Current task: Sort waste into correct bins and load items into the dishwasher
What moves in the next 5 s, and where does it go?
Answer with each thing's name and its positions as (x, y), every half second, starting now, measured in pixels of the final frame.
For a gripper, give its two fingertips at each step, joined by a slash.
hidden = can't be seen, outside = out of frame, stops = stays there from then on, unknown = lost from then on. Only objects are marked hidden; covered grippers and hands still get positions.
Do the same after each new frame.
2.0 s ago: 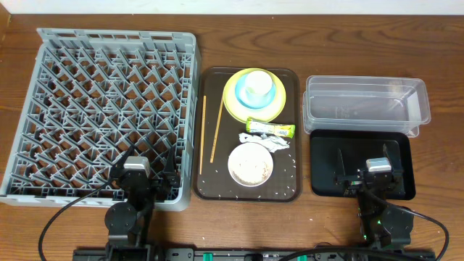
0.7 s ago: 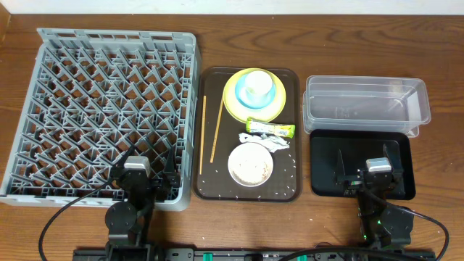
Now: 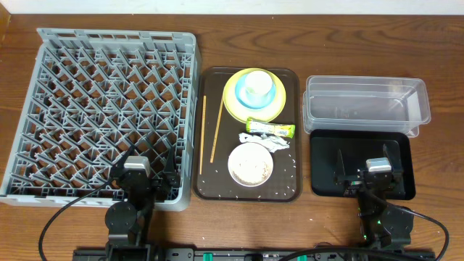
robot's left gripper: (148, 147)/(184, 156) (149, 146)/(186, 156) (145, 112)/(188, 132) (185, 77)/(209, 88) (196, 101)/(209, 102) (217, 133)/(234, 133) (215, 134)/(229, 136) (221, 138)/(223, 138) (226, 130)/(228, 130) (228, 128)/(235, 129) (225, 129)/(233, 131)

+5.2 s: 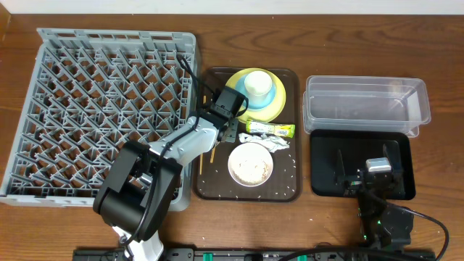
wooden chopstick: (218, 126) (217, 121) (215, 118) (211, 129) (207, 139) (207, 139) (208, 139) (212, 140) (216, 141) (219, 142) (221, 143)
robot's left gripper: (225, 132)/(232, 133) (226, 134)/(228, 134) (225, 121)/(226, 121) (221, 139)/(222, 139) (223, 143)/(233, 144) (221, 141)/(231, 143) (215, 142)/(223, 143) (219, 142)/(224, 143) (228, 144)/(234, 145) stops

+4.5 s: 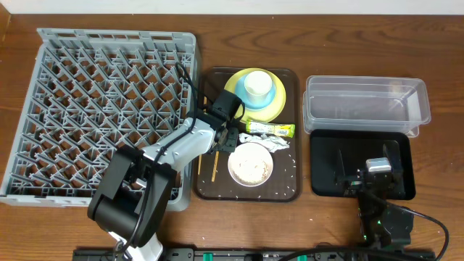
wooden chopstick: (220, 142) (221, 143) (217, 138) (196, 122) (176, 113) (177, 125) (177, 131) hidden (177, 131) stops
robot's left gripper: (227, 147)/(235, 149) (229, 147)/(232, 148) (229, 147)/(230, 147) (210, 122)/(212, 123) (182, 114)/(183, 115) (188, 122)/(189, 122) (182, 122)/(193, 124) (211, 122)/(219, 124) (223, 139)/(225, 140) (218, 140)/(219, 140) (214, 141)/(215, 141)

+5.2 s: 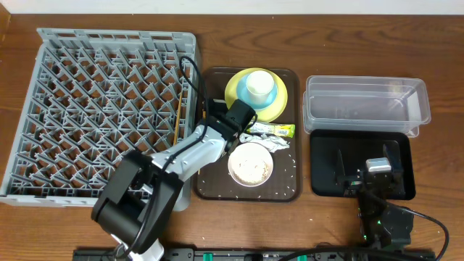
wooden chopstick: (202, 135) (202, 135) (202, 135) (202, 135) (212, 136) (214, 137) (214, 137) (214, 137) (217, 138) stops
robot's left gripper: (213, 141)/(214, 141) (212, 143)/(213, 143) (210, 145)/(211, 145) (210, 146)/(212, 146) (220, 147)/(222, 148) (221, 136)/(237, 140) (222, 136)/(229, 138) (224, 136)/(230, 137) (223, 136)/(230, 137) (226, 139)/(229, 139) (229, 140)/(232, 141)

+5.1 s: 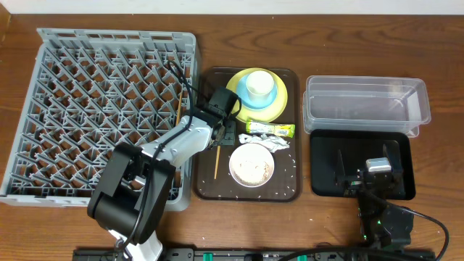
wooden chopstick: (220, 139) (220, 139) (217, 140) (214, 136) (193, 124) (171, 112) (175, 118) (179, 125) stops
robot's left gripper: (228, 140)/(231, 141) (225, 141)/(233, 141) (226, 142)/(227, 143) (224, 135)/(225, 136) (191, 110)/(192, 110) (182, 112)/(184, 113) (175, 114)/(195, 118) (162, 114)/(190, 114) (143, 136)/(181, 132) stops
robot's right gripper: (339, 150)/(380, 146) (339, 150)/(380, 146) (339, 150)/(380, 146) (339, 150)/(380, 146) (339, 150)/(380, 146) (339, 150)/(380, 146) (339, 150)/(380, 146) (340, 149)/(381, 145) (317, 159)/(355, 144) (317, 160)/(351, 148) (311, 132)/(335, 127)

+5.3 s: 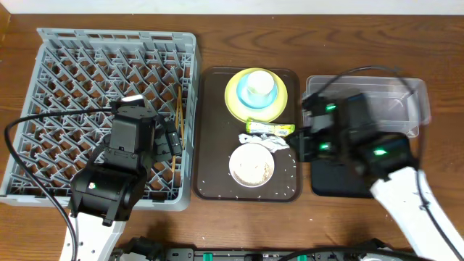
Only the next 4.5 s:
white bowl with food scraps: (252, 165) (252, 165) (252, 165) (252, 165) (233, 171) (218, 175) stops
robot's right gripper: (289, 139)/(293, 138) (280, 147)/(280, 147) (263, 156)/(263, 156) (275, 149)/(275, 149) (250, 166)/(250, 166) (240, 138)/(259, 132) (255, 150)/(271, 148) (262, 118)/(262, 118) (334, 103)/(354, 109) (297, 109)/(322, 105)

